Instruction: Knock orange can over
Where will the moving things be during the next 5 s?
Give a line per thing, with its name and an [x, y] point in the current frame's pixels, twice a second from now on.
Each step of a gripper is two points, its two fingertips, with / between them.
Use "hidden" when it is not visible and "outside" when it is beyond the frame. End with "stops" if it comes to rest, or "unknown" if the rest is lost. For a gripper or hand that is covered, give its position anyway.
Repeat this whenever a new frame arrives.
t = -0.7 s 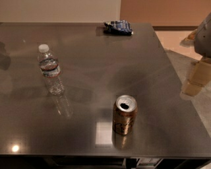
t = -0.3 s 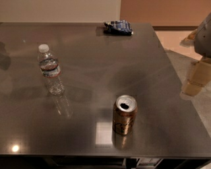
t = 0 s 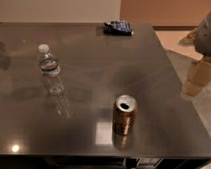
orange soda can: [125, 115] [125, 115] [125, 115] [125, 115] [125, 115] [125, 115] [125, 115] [123, 111] [124, 108] [128, 103] [131, 94]
robot gripper: [179, 44]/[186, 98] [172, 51]/[182, 110] [160, 58]/[170, 117] [145, 64]/[153, 120] [135, 70]/[143, 126] [127, 76]/[136, 132] [124, 79]/[133, 135] [119, 89]/[124, 122] [120, 90]/[122, 114] [123, 85]/[125, 108] [124, 77]/[127, 100]

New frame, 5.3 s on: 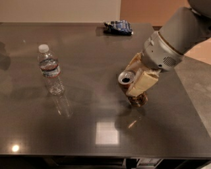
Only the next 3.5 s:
orange soda can: [133, 88] [134, 85] [135, 85] [135, 85] [135, 85] [133, 86] [129, 88] [126, 89]
robot gripper: [124, 73]/[128, 94] [123, 71]/[128, 92] [125, 71]/[128, 93] [126, 73]/[129, 94] [128, 75]/[130, 95] [126, 76]/[128, 97] [125, 72]/[129, 104] [125, 69]/[131, 111]

